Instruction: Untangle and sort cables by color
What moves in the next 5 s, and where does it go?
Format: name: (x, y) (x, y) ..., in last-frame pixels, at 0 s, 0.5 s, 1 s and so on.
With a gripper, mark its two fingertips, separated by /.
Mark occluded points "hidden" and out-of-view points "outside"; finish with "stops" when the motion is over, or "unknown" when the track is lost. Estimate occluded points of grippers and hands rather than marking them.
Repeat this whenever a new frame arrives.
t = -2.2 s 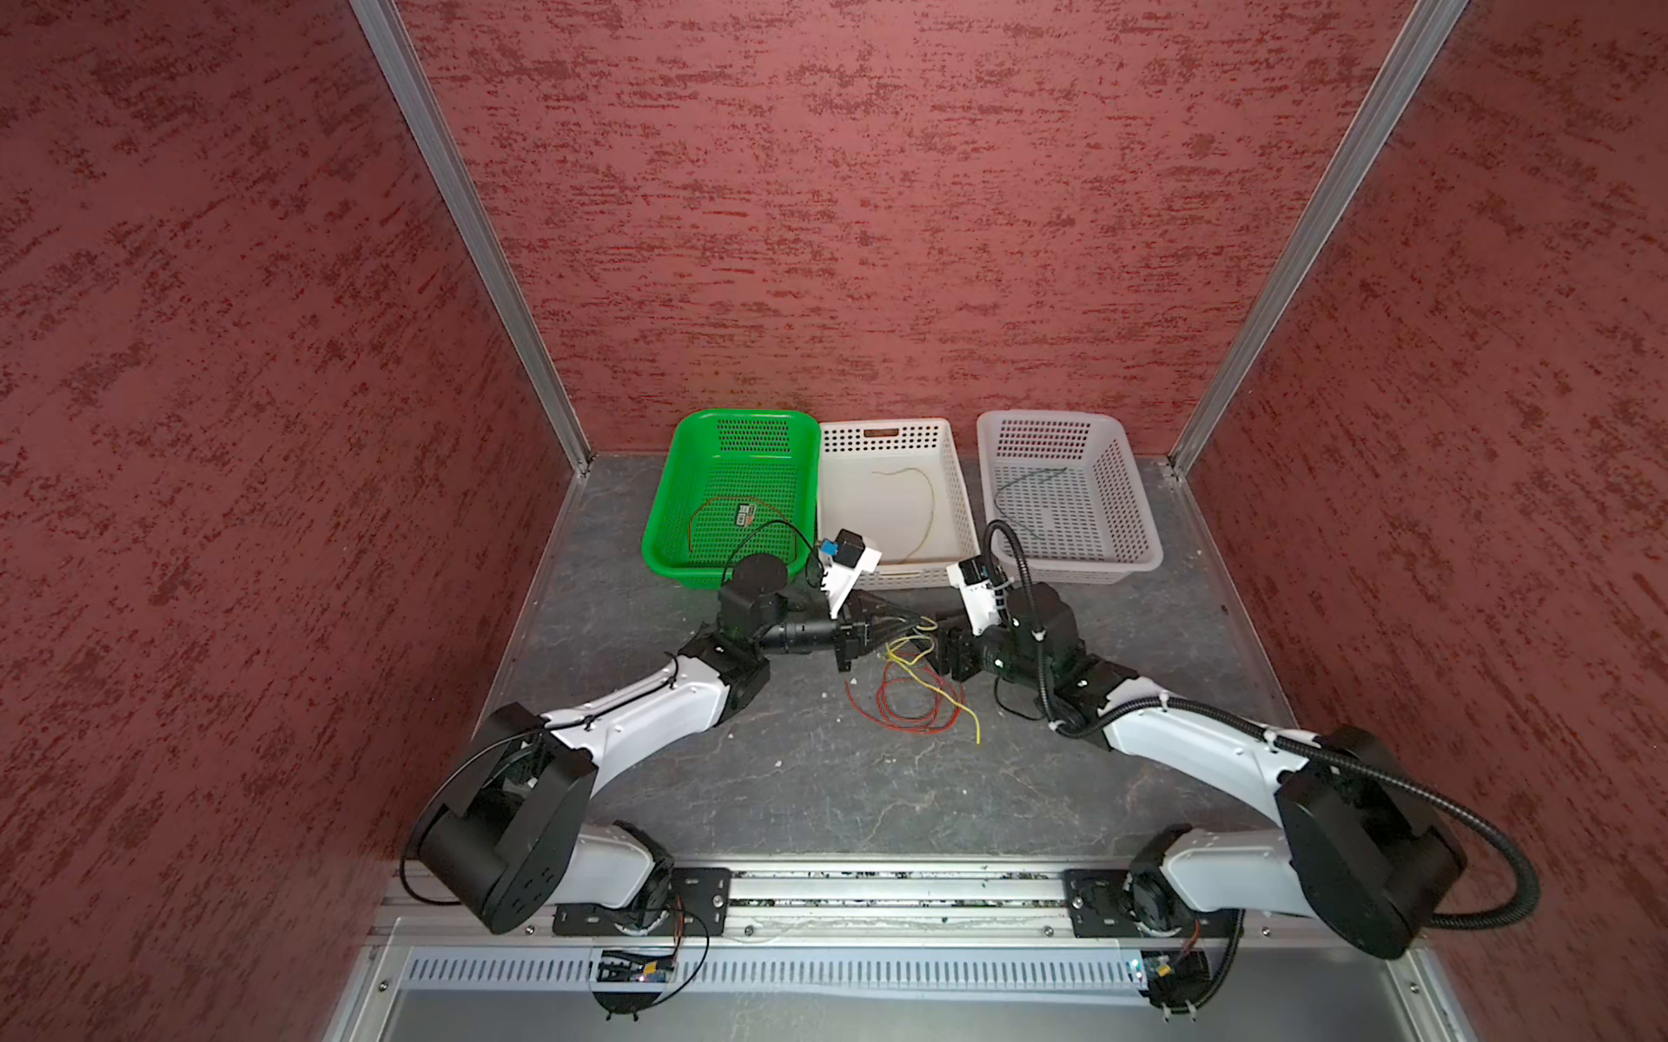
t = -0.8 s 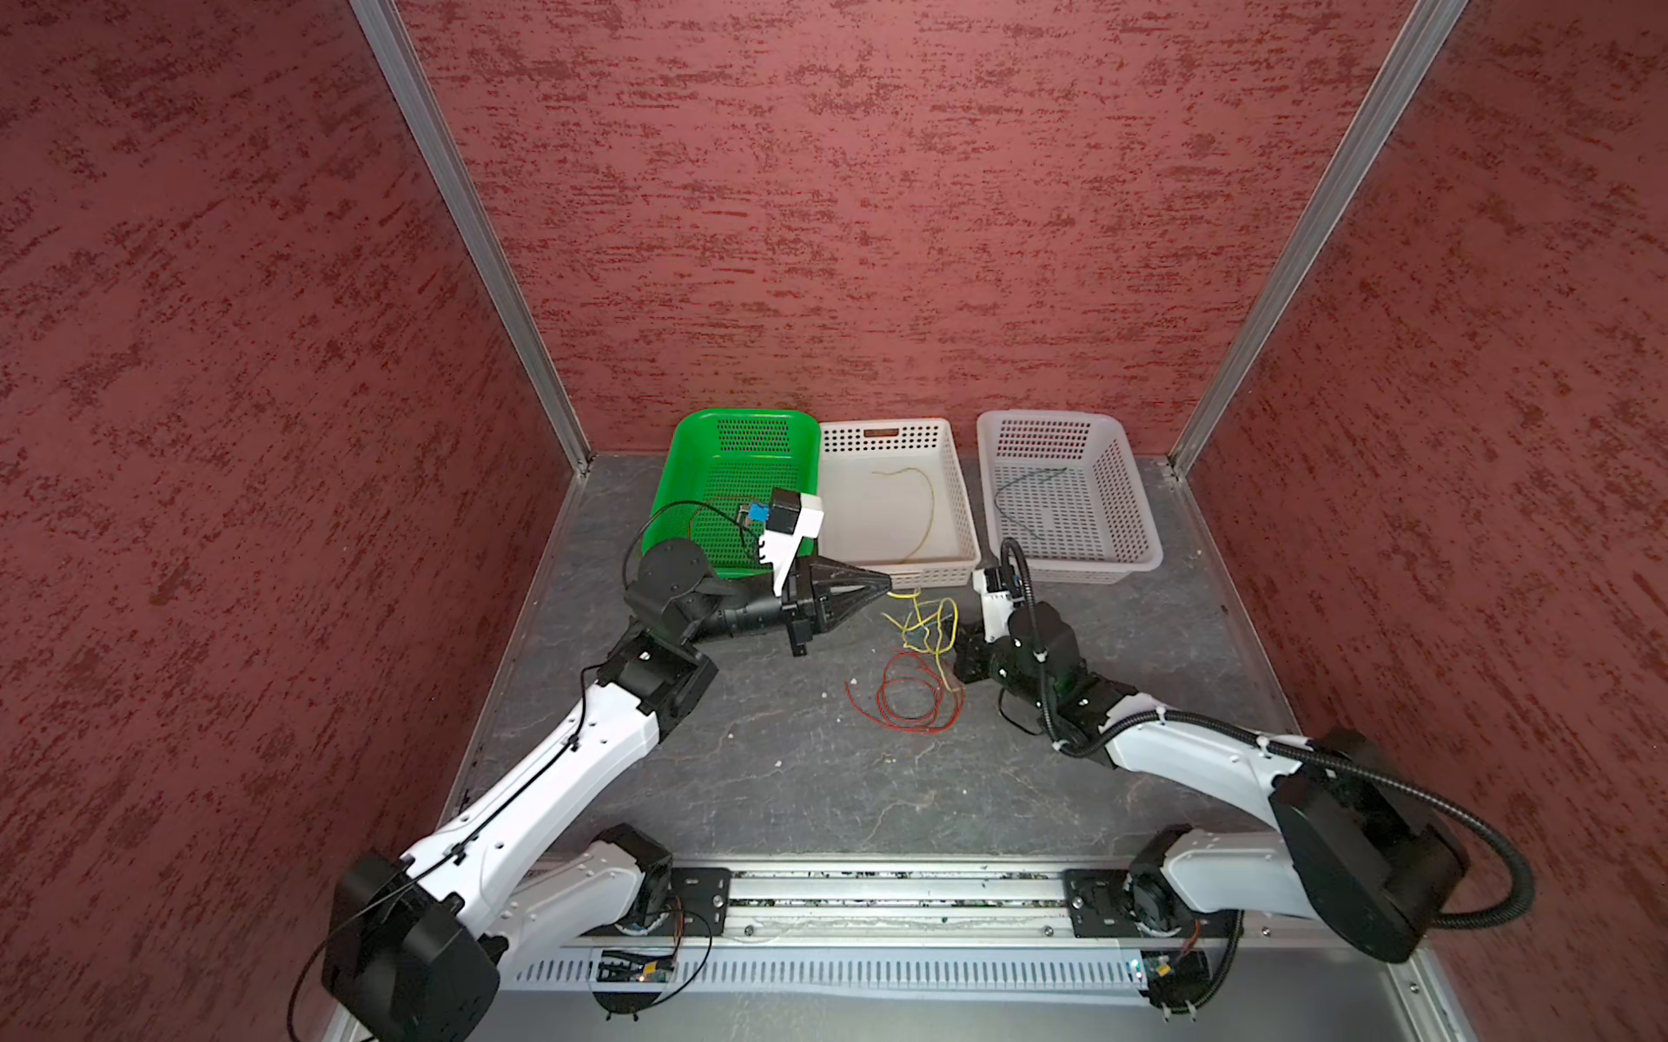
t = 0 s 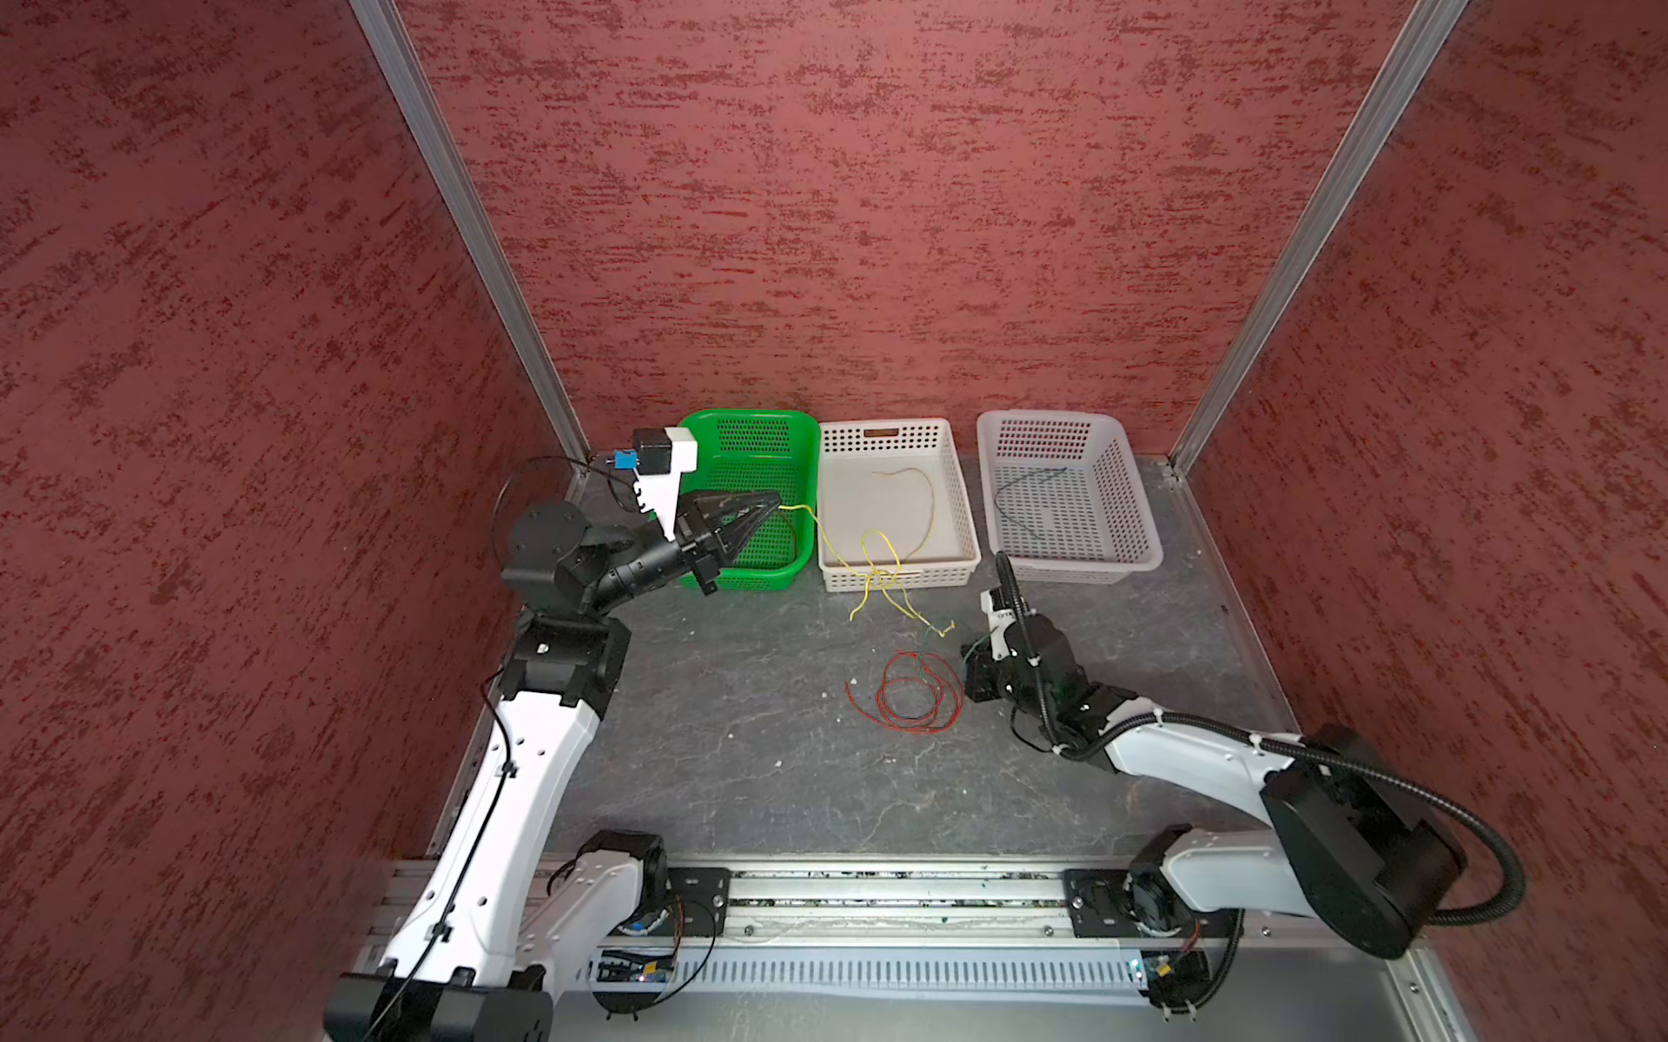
long yellow cable: (873, 568) (834, 552) (795, 578) (827, 607) (869, 616) (891, 613) (897, 608) (902, 602) (908, 589) (915, 577) (928, 572)
short yellow cable: (899, 597) (878, 597) (779, 610) (792, 629) (837, 673) (880, 668) (882, 662) (873, 659) (892, 659) (913, 655) (944, 632)
robot's left gripper: (775, 495)/(776, 495) (740, 477)/(741, 478) (775, 503)/(776, 504) (813, 533)/(813, 534) (849, 549)/(849, 549) (865, 547)/(865, 548) (875, 543)/(875, 544) (875, 540)/(875, 541) (862, 559)/(862, 560) (851, 571)/(851, 571) (844, 586)/(844, 586)
robot's right gripper: (965, 649)/(967, 649) (970, 655)/(971, 655) (968, 664)/(978, 663) (947, 655)/(977, 647) (917, 630)/(941, 613) (892, 639)/(907, 620) (891, 630)/(900, 618) (897, 624)/(897, 624) (938, 603)/(939, 602) (929, 643)/(930, 642) (957, 620)/(958, 619)

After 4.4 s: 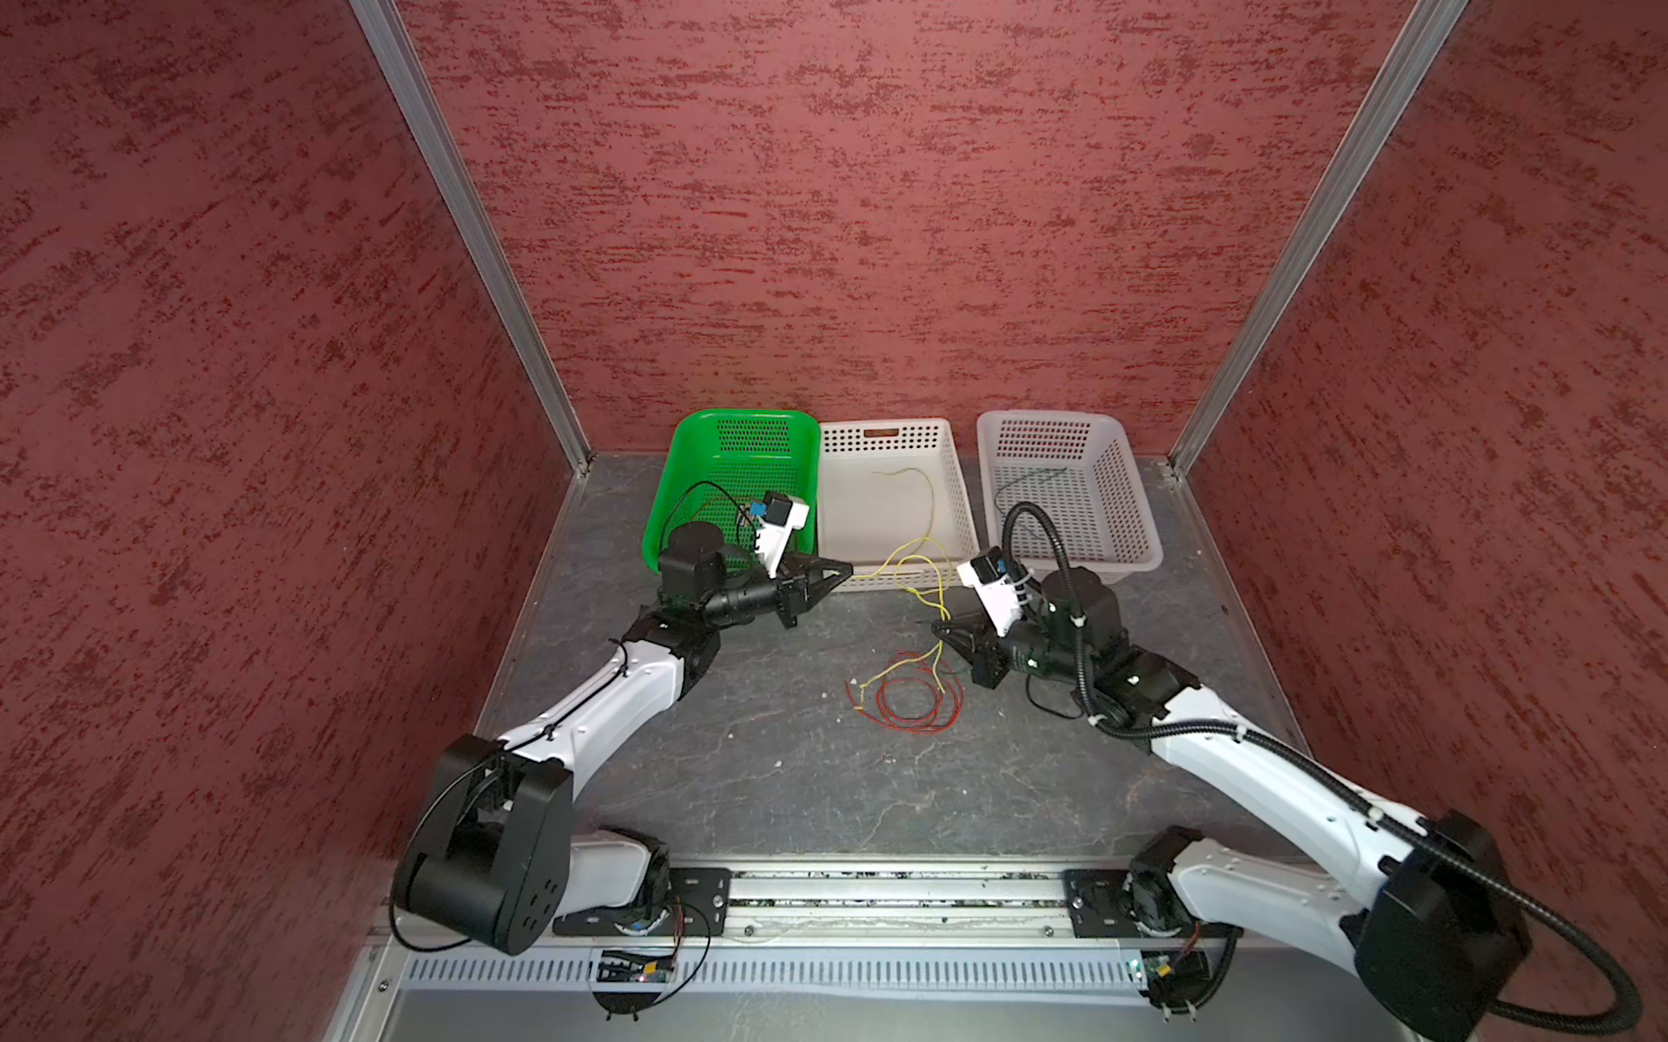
long yellow cable: (912, 578) (925, 573) (920, 566) (886, 556) (882, 543) (920, 519) (928, 518) (928, 492) (928, 466) (919, 420) (899, 422)
short yellow cable: (907, 659) (938, 636) (963, 625) (981, 633) (977, 649) (964, 671) (967, 671) (979, 652) stops
dark green cable: (917, 683) (922, 683) (926, 681) (929, 678) (932, 669) (938, 646) stops
robot's left gripper: (851, 569)/(852, 570) (847, 582)/(847, 583) (820, 584)/(820, 584) (741, 541)/(742, 541) (727, 487)/(727, 487) (795, 465)/(796, 465) (832, 450)/(832, 451) (826, 430)/(826, 430) (795, 388)/(796, 388) (792, 347)/(792, 348) (773, 358)/(774, 358)
robot's right gripper: (932, 629)/(933, 629) (944, 636)/(945, 635) (1026, 570)/(1027, 569) (1049, 578)/(1050, 578) (1011, 605)/(1012, 605) (977, 644)/(988, 642) (967, 637)/(995, 632) (979, 632)/(1014, 628) stops

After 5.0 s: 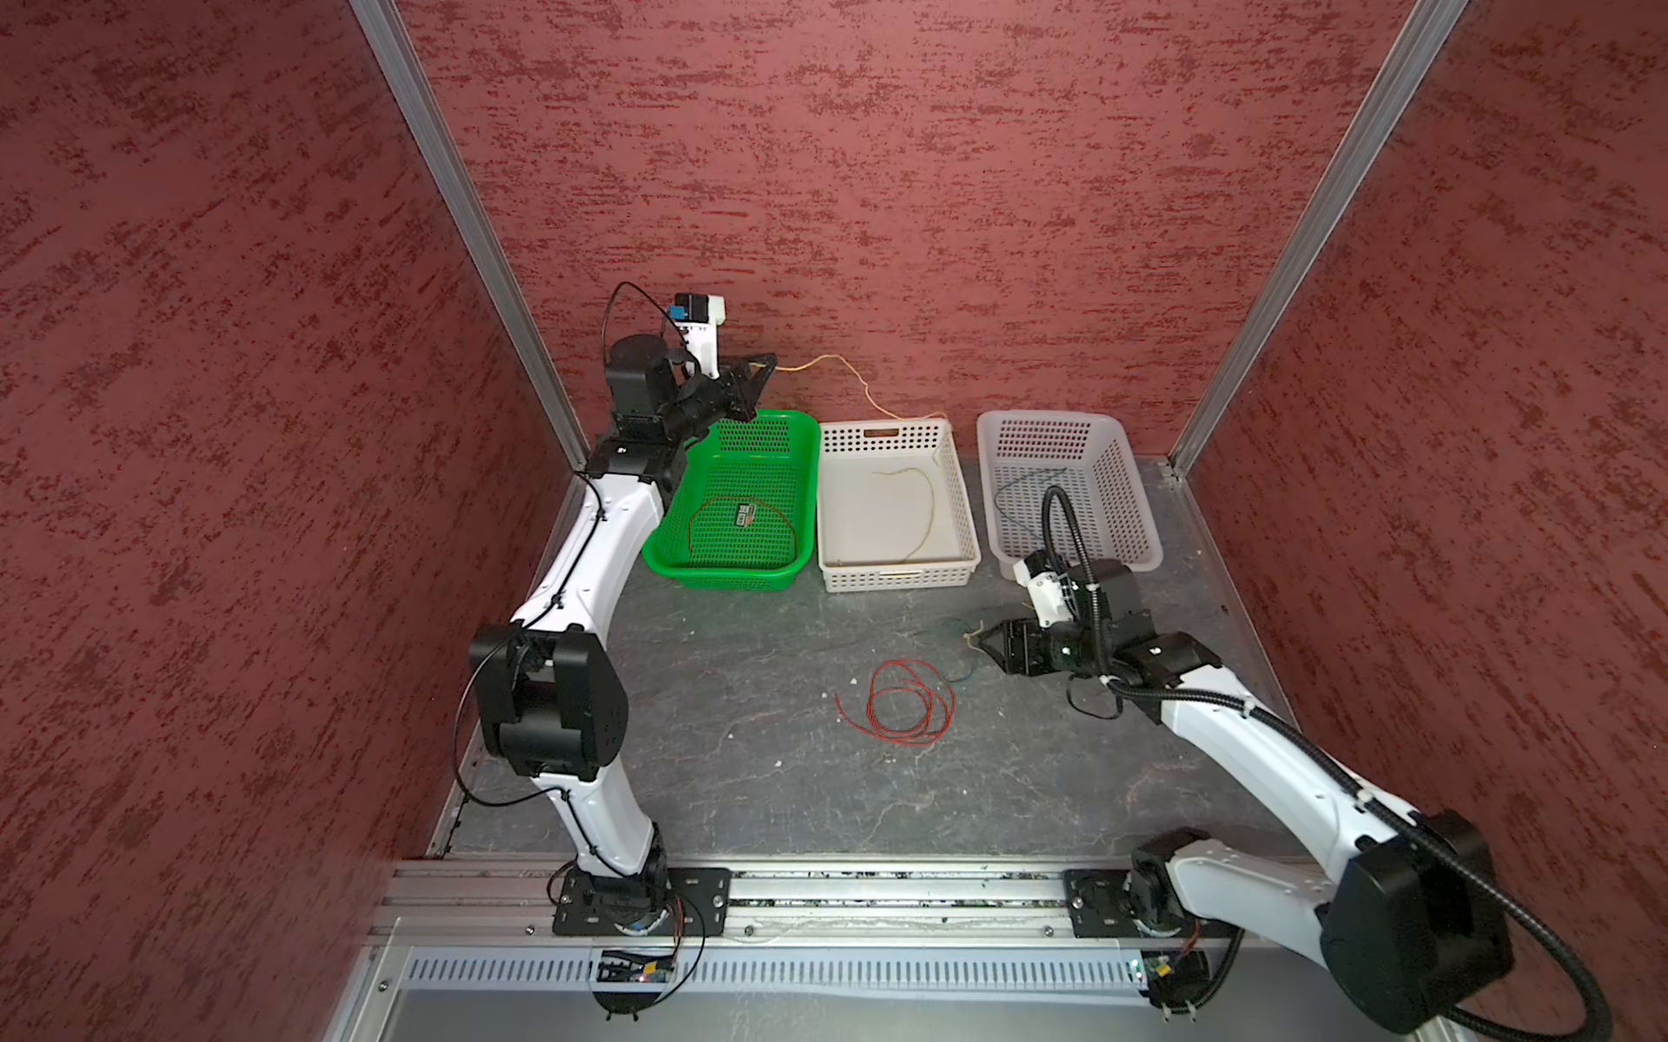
long yellow cable: (899, 422) (907, 466) (920, 498) stops
robot's left gripper: (773, 358)/(774, 358) (810, 398)/(811, 398) (868, 490)/(868, 491) (870, 530)/(870, 531) (851, 510)/(882, 524) (852, 499)/(893, 517) (859, 502)/(892, 516) (845, 576)/(876, 594) (861, 601)/(890, 621) (912, 627)/(937, 651) (972, 639)/(991, 666)
robot's right gripper: (980, 641)/(1013, 636) (980, 644)/(1012, 640) (980, 647)/(1012, 643) (979, 647)/(1010, 643) (979, 648)/(1011, 644) (979, 649)/(1010, 646) (979, 648)/(1010, 645) (978, 632)/(1000, 631) (973, 619)/(985, 619) (975, 622)/(975, 622) (970, 603)/(970, 603)

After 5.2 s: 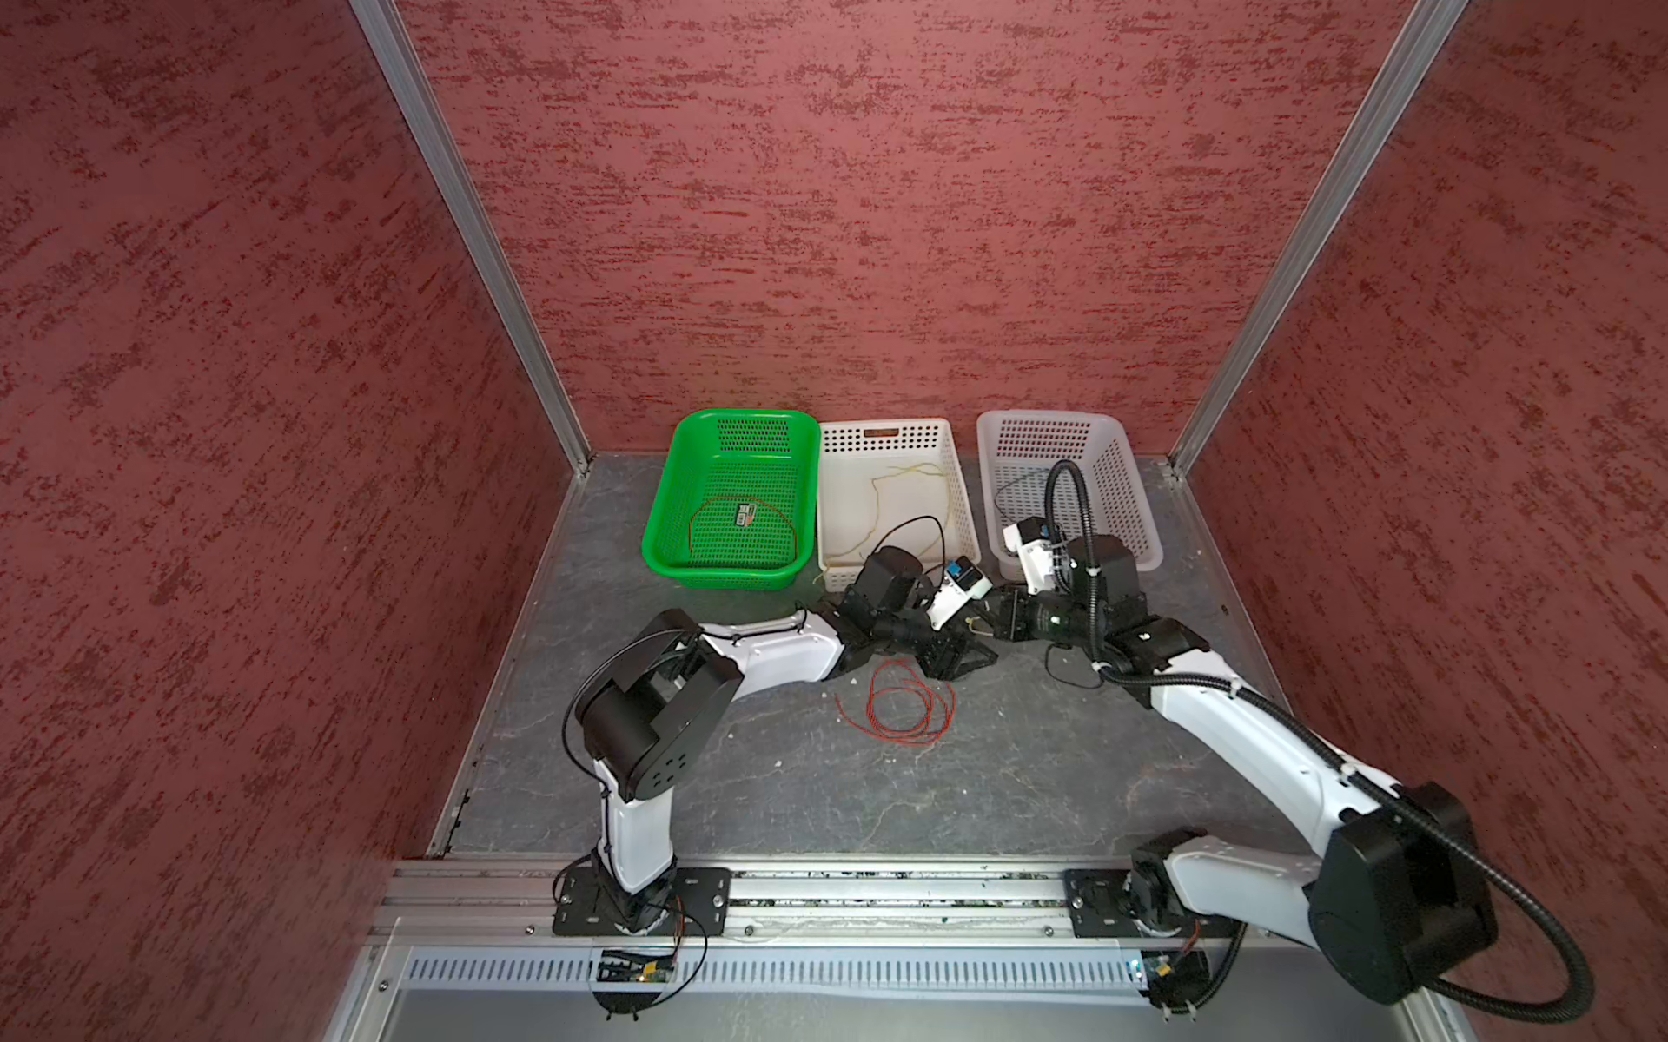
short yellow cable: (970, 625) (941, 511) (873, 513) (869, 526) (876, 531) stops
robot's left gripper: (978, 635)/(995, 661) (937, 668)/(950, 687) (891, 640)/(906, 664) (854, 629)/(871, 653) (860, 628)/(878, 651) (913, 621)/(930, 643) (936, 634)/(950, 656) stops
robot's right gripper: (967, 600)/(967, 600) (935, 476)/(936, 476) (881, 444)/(881, 444) (871, 474)/(882, 476) (889, 482)/(911, 484) (958, 581)/(980, 581) (957, 625)/(973, 631) (950, 625)/(963, 632) (945, 602)/(955, 608) stops

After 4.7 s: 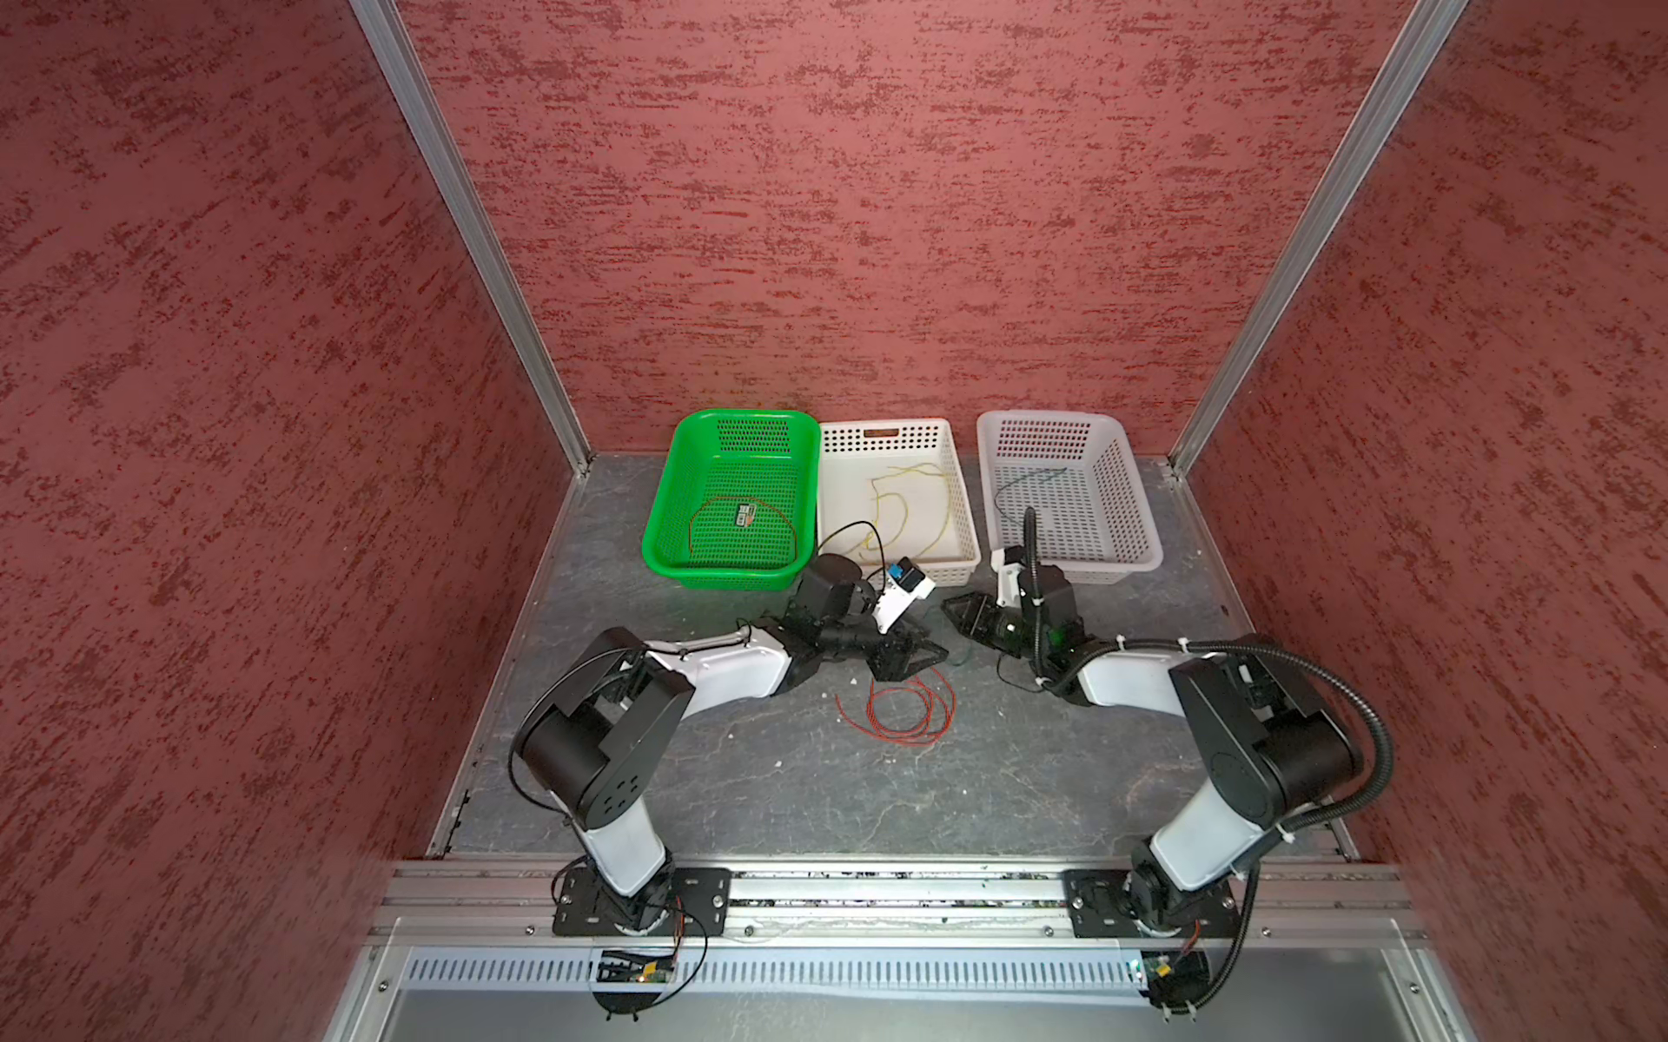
robot's left gripper: (932, 634)/(946, 656) (932, 634)/(946, 656) (930, 641)/(945, 662) (937, 641)/(949, 663) (927, 628)/(942, 651) (931, 615)/(944, 642) (925, 606)/(936, 639) (932, 613)/(934, 641) (900, 611)/(919, 640) (926, 617)/(945, 644) (930, 630)/(941, 643)

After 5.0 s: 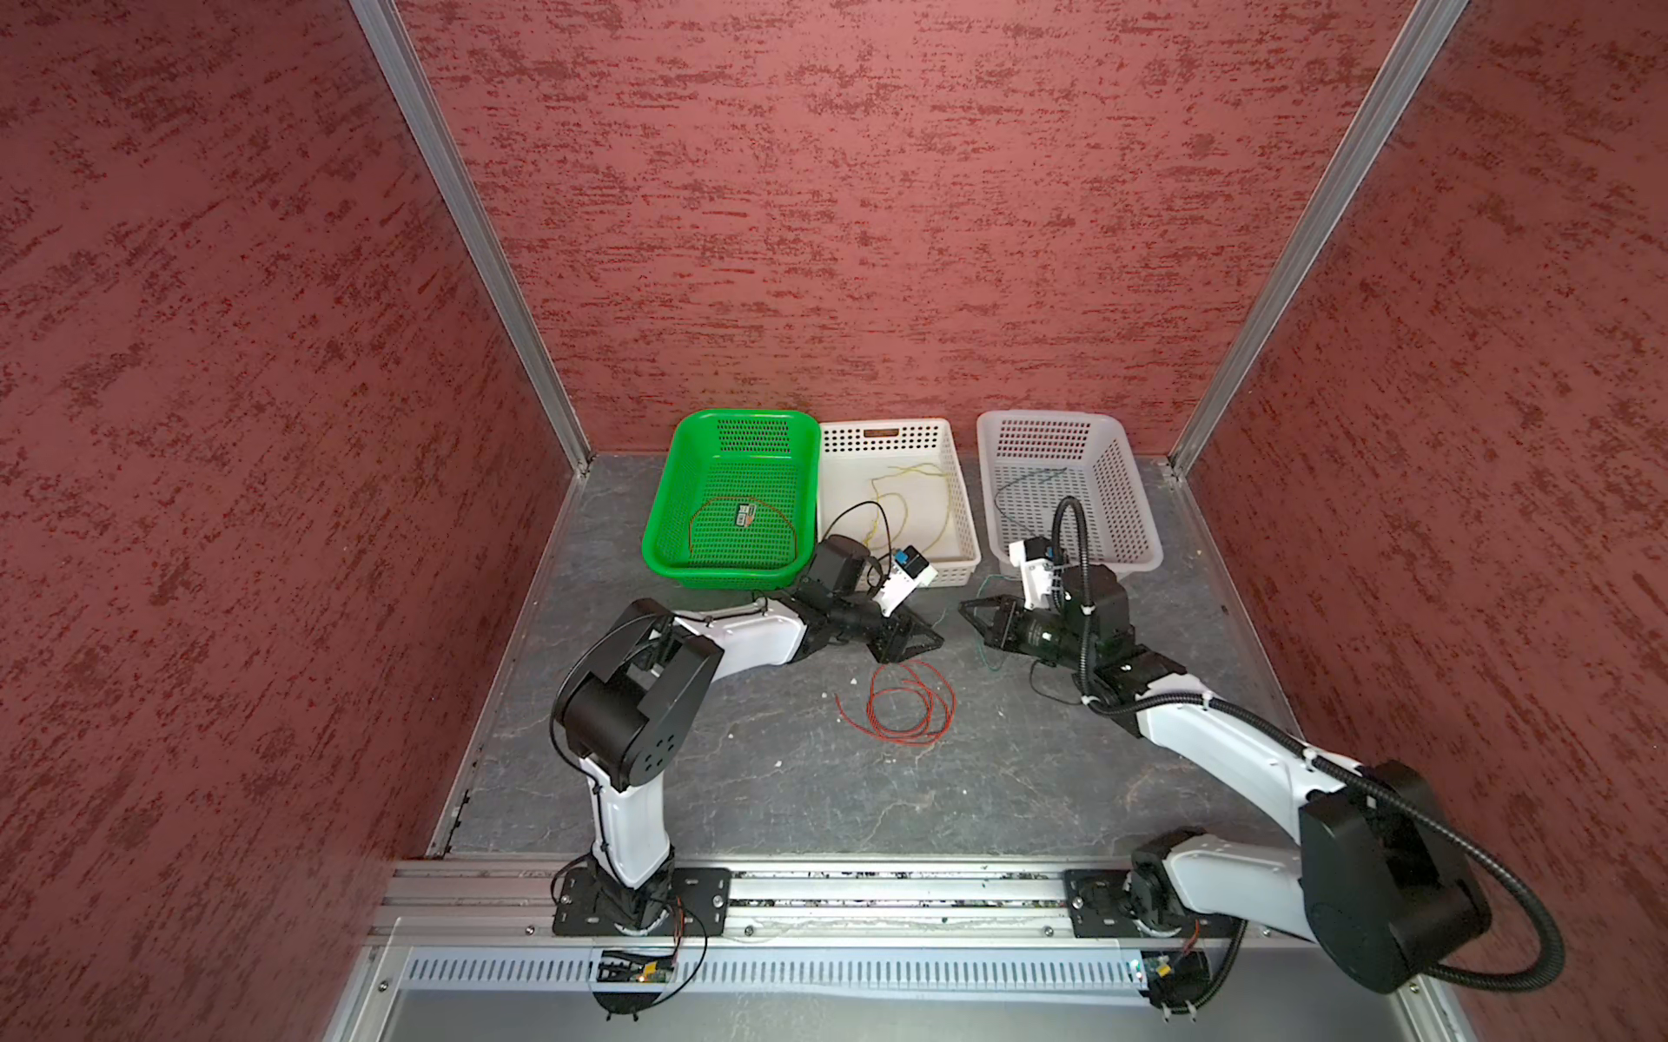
dark green cable: (956, 628) (965, 604) (974, 580) (999, 518) (1035, 430) (1039, 459) (1037, 498) stops
robot's left gripper: (930, 630)/(941, 643) (934, 636)/(935, 636) (922, 648)/(922, 649) (927, 656)/(927, 657) (925, 647)/(935, 674) (887, 644)/(904, 674) stops
robot's right gripper: (961, 606)/(961, 606) (959, 607)/(959, 607) (968, 571)/(969, 571) (989, 499)/(989, 499) (1035, 404)/(1035, 404) (1070, 417)/(1071, 417) (1055, 459)/(1057, 460) (1038, 469)/(1065, 475) (1050, 471)/(1085, 479) (1031, 476)/(1065, 484) (1035, 526)/(1070, 531)

